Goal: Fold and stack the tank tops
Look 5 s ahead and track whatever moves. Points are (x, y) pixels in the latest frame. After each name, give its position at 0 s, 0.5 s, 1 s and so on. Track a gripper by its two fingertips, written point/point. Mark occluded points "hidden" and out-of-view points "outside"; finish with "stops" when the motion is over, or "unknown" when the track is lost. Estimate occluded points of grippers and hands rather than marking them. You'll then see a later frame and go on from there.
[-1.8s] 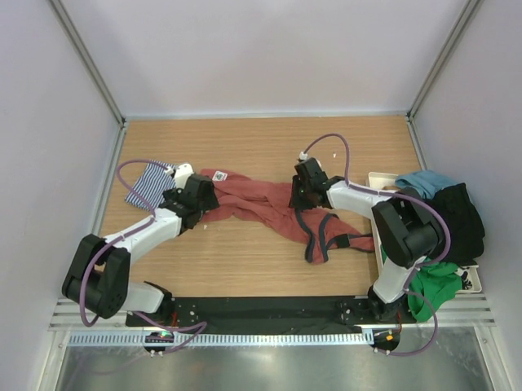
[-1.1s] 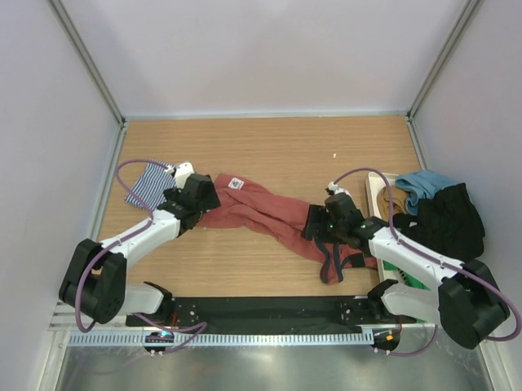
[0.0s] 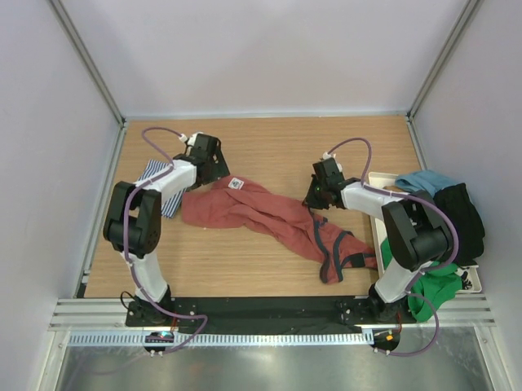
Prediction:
red tank top with dark trim: (276, 222) (276, 222) (277, 217) (253, 157) (253, 186) (286, 230) (300, 241) (300, 242) (300, 243) (300, 242) (280, 205)
robot's left gripper: (202, 183)/(224, 174) (214, 177)/(227, 171) (225, 175)/(225, 175) (195, 115)/(195, 115) (146, 122)/(146, 122) (192, 180)/(214, 169) (226, 224)/(235, 223) (248, 253)/(260, 253) (259, 257)/(262, 257) (259, 249)/(259, 249) (219, 147)/(219, 147)
robot's right gripper: (305, 203)/(306, 204) (308, 197)/(309, 197) (309, 193)/(309, 193) (308, 126)/(309, 126) (319, 144)/(320, 144) (321, 152)/(321, 152) (319, 179)/(319, 179) (322, 188)/(323, 188) (323, 189)/(323, 189) (323, 189)/(324, 189) (322, 147)/(322, 147)

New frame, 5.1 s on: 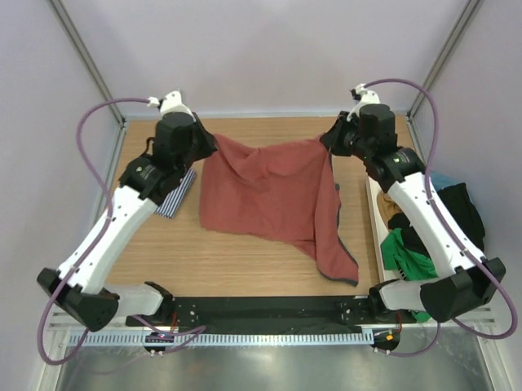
red tank top with dark trim: (276, 198) (249, 181) (261, 221) (263, 226) stops
folded blue and white striped top: (160, 188) (160, 188) (160, 188) (160, 188) (160, 188) (153, 188) (140, 191) stops
robot's left gripper: (213, 137)/(213, 137) (111, 162)/(111, 162) (164, 114)/(164, 114) (179, 153)/(199, 141) (179, 169)/(188, 163) (174, 185)/(177, 181) (148, 190)/(153, 179) (180, 166)/(194, 153) (212, 190)/(224, 183) (207, 195)/(216, 188) (209, 193)/(217, 187)
robot's right gripper: (323, 139)/(324, 139) (365, 161)/(366, 161) (330, 118)/(330, 118) (301, 143)/(319, 145) (315, 180)/(332, 183) (318, 193)/(333, 197) (328, 196)/(349, 204) (306, 212)/(322, 214) (320, 191)/(337, 195) (337, 199)/(346, 206) (334, 198)/(340, 203)

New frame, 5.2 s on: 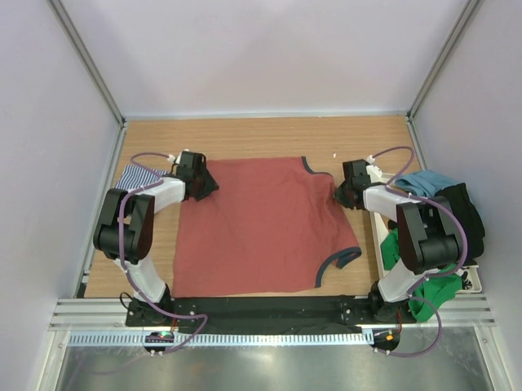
red tank top with dark trim: (261, 226) (267, 218) (266, 214) (264, 214) (266, 214) (268, 214) (268, 214) (267, 214) (266, 214) (261, 210) (261, 211)
robot's left gripper: (208, 193)/(217, 187) (205, 192)/(214, 187) (194, 193)/(203, 187) (184, 193)/(193, 187) (185, 193)/(194, 187) (187, 192)/(201, 184) (187, 229)/(202, 220) (182, 254)/(196, 245) (186, 245)/(186, 245) (177, 233)/(181, 229) (169, 243)/(182, 229)
robot's right gripper: (337, 198)/(339, 199) (352, 168)/(356, 171) (350, 173)/(361, 179) (346, 170)/(352, 173) (372, 162)/(372, 163) (363, 153)/(377, 162) (347, 176)/(363, 185) (346, 192)/(363, 201) (348, 198)/(364, 207) (342, 210)/(357, 217) (336, 218)/(348, 223)

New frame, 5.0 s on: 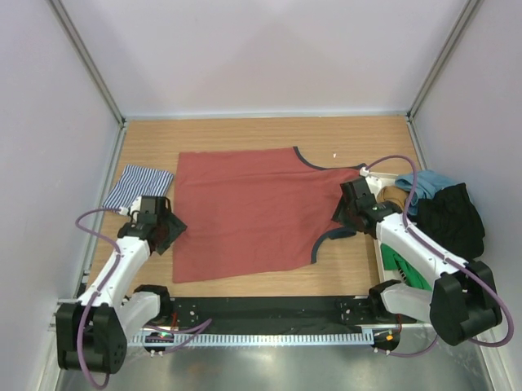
robot's left gripper: (169, 243)/(182, 229) (175, 235)/(190, 222) (186, 239)/(201, 228) (188, 239)/(203, 229) (190, 234)/(205, 225) (189, 233)/(204, 223) (187, 236)/(202, 226) (187, 236)/(201, 227) (181, 236)/(196, 226) (178, 237)/(192, 227) (174, 228)/(191, 216)
robot's right gripper: (337, 217)/(348, 222) (337, 237)/(347, 242) (334, 236)/(348, 242) (338, 229)/(341, 230) (358, 228)/(358, 228) (342, 228)/(348, 232) (335, 228)/(345, 234) (337, 219)/(339, 220) (362, 221)/(362, 221) (381, 215)/(390, 224) (346, 196)/(364, 204)

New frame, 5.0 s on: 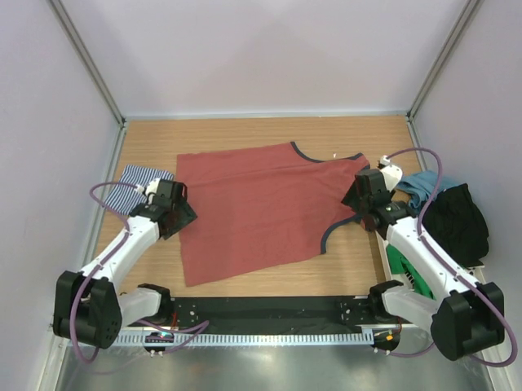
red tank top with dark trim: (265, 208) (265, 208) (265, 208) (265, 208) (265, 207) (264, 206) (264, 205) (264, 205) (265, 202) (265, 196) (265, 192)
robot's left gripper: (174, 230)/(191, 218) (181, 211)/(197, 201) (175, 253)/(189, 241) (174, 270)/(188, 258) (176, 272)/(190, 261) (186, 285)/(198, 275) (191, 284)/(198, 277) (191, 284)/(200, 276) (195, 273)/(195, 273) (193, 258)/(194, 258) (188, 241)/(188, 241)
robot's right gripper: (350, 197)/(366, 206) (318, 193)/(332, 196) (324, 241)/(340, 245) (320, 253)/(327, 255) (317, 238)/(317, 239) (315, 235)/(315, 235) (315, 235)/(316, 236) (315, 235)/(316, 235) (323, 233)/(324, 233) (322, 217)/(322, 218) (316, 205)/(317, 205)

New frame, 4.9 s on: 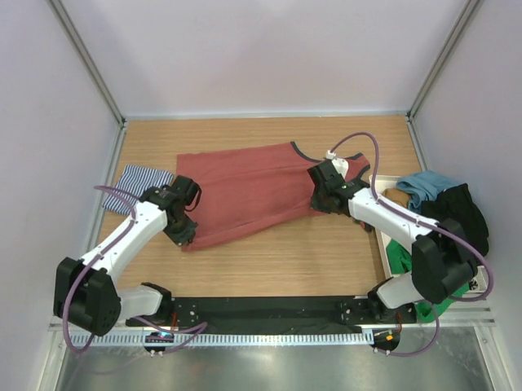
red tank top with dark trim: (265, 192) (266, 191) (266, 190) (266, 190) (266, 190) (266, 190) (266, 190) (265, 191) (262, 193) (255, 195) (254, 195)
robot's left gripper: (188, 242)/(188, 242) (185, 229)/(186, 228) (185, 224)/(185, 223) (182, 221)/(186, 218) (169, 209)/(182, 197) (177, 242)/(190, 229) (182, 244)/(194, 231) (179, 240)/(186, 233) (175, 232)/(177, 230) (160, 233)/(161, 232) (157, 232)/(157, 231)
robot's right gripper: (317, 205)/(317, 206) (313, 200)/(314, 200) (313, 194)/(313, 194) (310, 190)/(312, 190) (308, 179)/(325, 183) (313, 201)/(328, 208) (308, 202)/(321, 210) (315, 209)/(315, 209) (312, 221)/(321, 225) (319, 223)/(339, 230) (335, 215)/(361, 223)

